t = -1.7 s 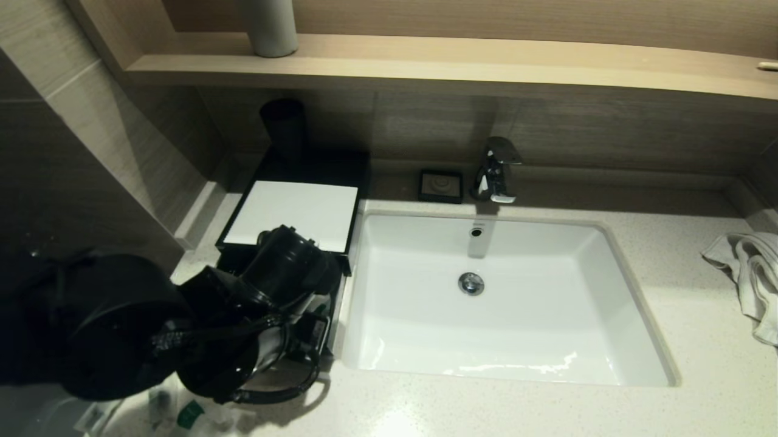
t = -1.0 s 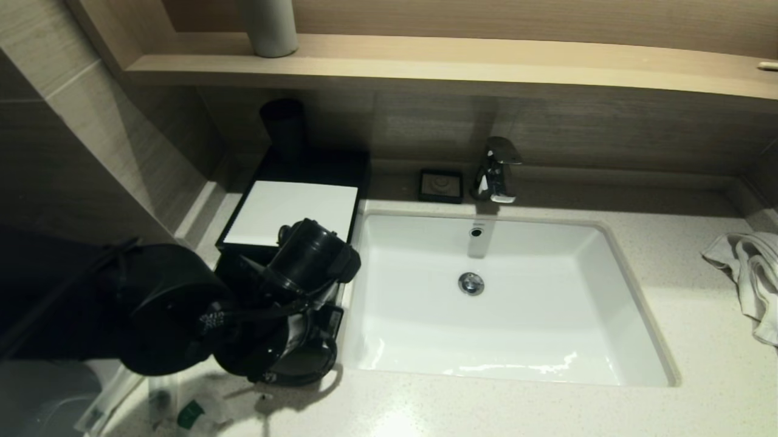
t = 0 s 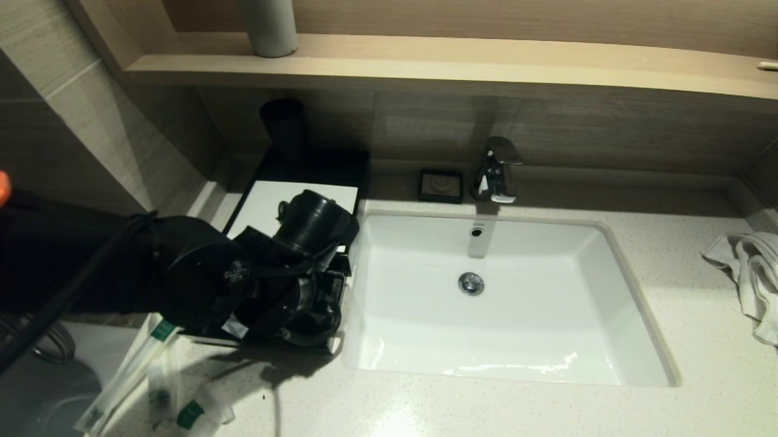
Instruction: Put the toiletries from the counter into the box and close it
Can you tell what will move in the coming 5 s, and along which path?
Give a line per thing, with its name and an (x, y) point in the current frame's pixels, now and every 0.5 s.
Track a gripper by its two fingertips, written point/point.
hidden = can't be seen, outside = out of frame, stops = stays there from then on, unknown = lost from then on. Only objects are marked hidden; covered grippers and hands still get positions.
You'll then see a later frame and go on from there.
robot's left gripper: (309, 283)/(310, 283) (308, 278)/(310, 278) (292, 267)/(294, 267) (231, 281)/(233, 282) (154, 351)/(169, 353) (106, 420)/(169, 430) (125, 430)/outside (143, 428)/outside (145, 435)/outside (156, 435)/outside (158, 436)/outside

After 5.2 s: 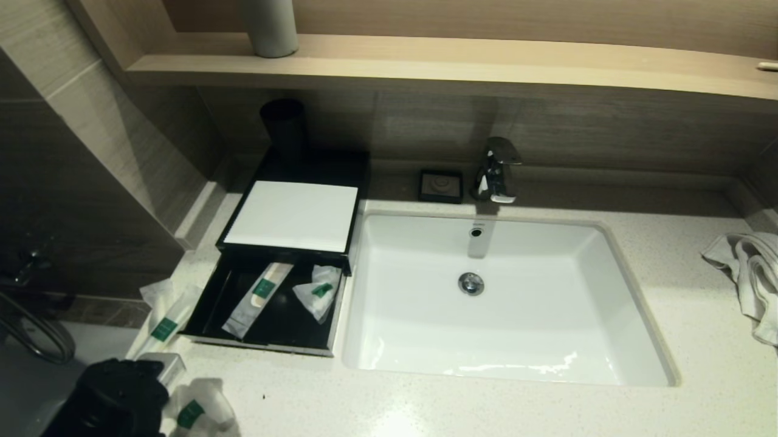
small white sachet with green label: (198, 413) (198, 411) (198, 410) (199, 407) (200, 405) (215, 373) (231, 338) (248, 304) (273, 296) (292, 301) (301, 304)
robot's left gripper: (156, 436)/outside (159, 433)/outside (161, 432)/(239, 435) (174, 427)/(229, 428) (199, 423)/(201, 423) (197, 398)/(199, 398) (210, 339)/(212, 339) (244, 309)/(246, 309) (267, 298)/(269, 298) (288, 307)/(290, 307) (296, 308)/(297, 308)

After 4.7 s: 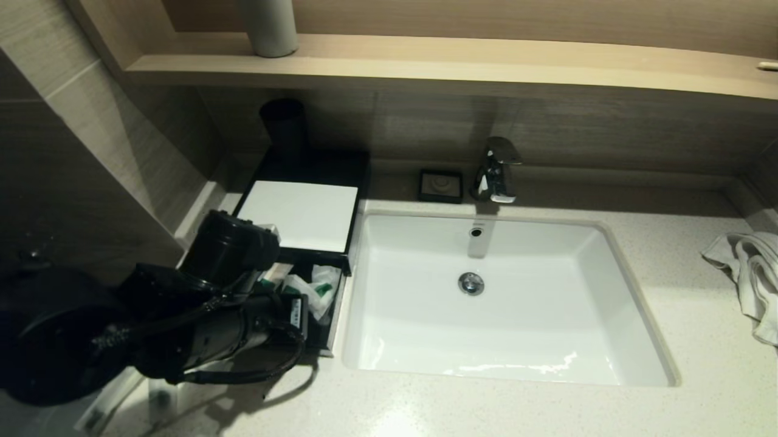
small white sachet with green label: (298, 305) (302, 303) (307, 302) (310, 301) hidden hidden hidden hidden hidden (315, 299) (315, 299)
robot's left gripper: (291, 308)/(293, 308) (299, 306)/(301, 306) (303, 304)/(305, 304) (303, 309)/(305, 309) (311, 301)/(313, 302) (315, 300)/(316, 300) (316, 299)/(317, 299) (316, 295)/(318, 295) (293, 291)/(331, 294) (266, 279)/(324, 280) (212, 273)/(255, 271)

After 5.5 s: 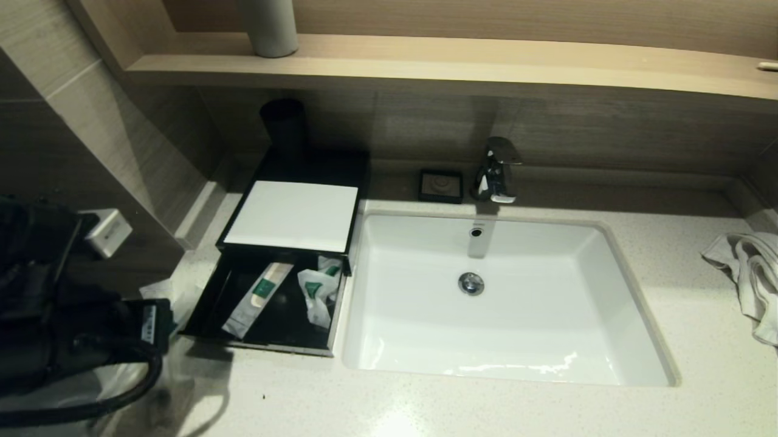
robot's left gripper: (165, 314)/(167, 314) (125, 352)/(128, 352) (97, 388)/(99, 388) (86, 421)/(89, 422) (105, 364)/(107, 365) (101, 332)/(103, 332) (87, 335)/(89, 335) (88, 350)/(90, 350) (79, 368)/(81, 369) (71, 385)/(72, 385) (72, 389)/(73, 389)

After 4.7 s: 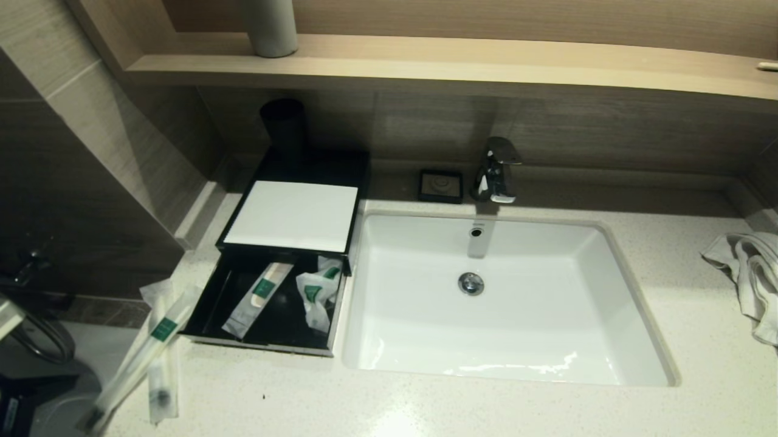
robot's left gripper: (68, 385)/(70, 385) (78, 401)/(79, 402) (81, 414)/(82, 415) (60, 406)/(97, 420) (56, 409)/(107, 429) (55, 411)/(111, 436) (58, 417)/outside (61, 421)/outside (64, 419)/outside (64, 419)/outside (70, 423)/outside

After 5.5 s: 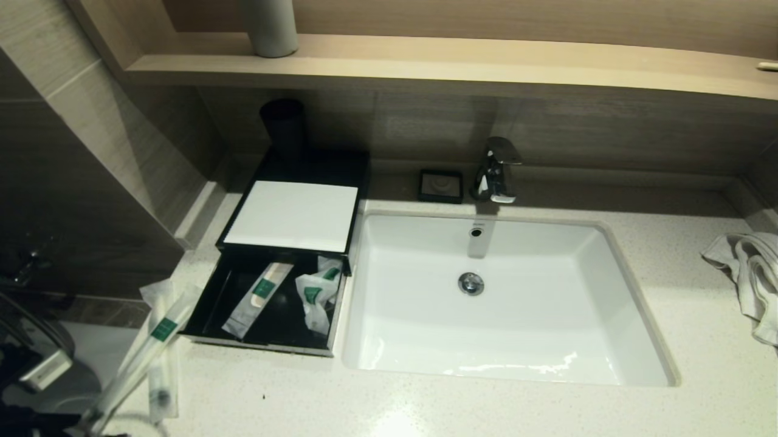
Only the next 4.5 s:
long wrapped toothbrush with green label: (137, 362) (137, 358) (137, 353) (133, 341) (126, 323) (133, 288) (156, 257) (189, 261) (209, 279) (222, 304)
robot's left gripper: (76, 425)/outside (96, 434)/(98, 434) (96, 432)/(97, 433) (90, 417)/(92, 418) (87, 397)/(89, 398) (105, 363)/(107, 363) (126, 328)/(127, 328) (163, 325)/(165, 325) (188, 343)/(190, 343) (191, 363)/(193, 363)

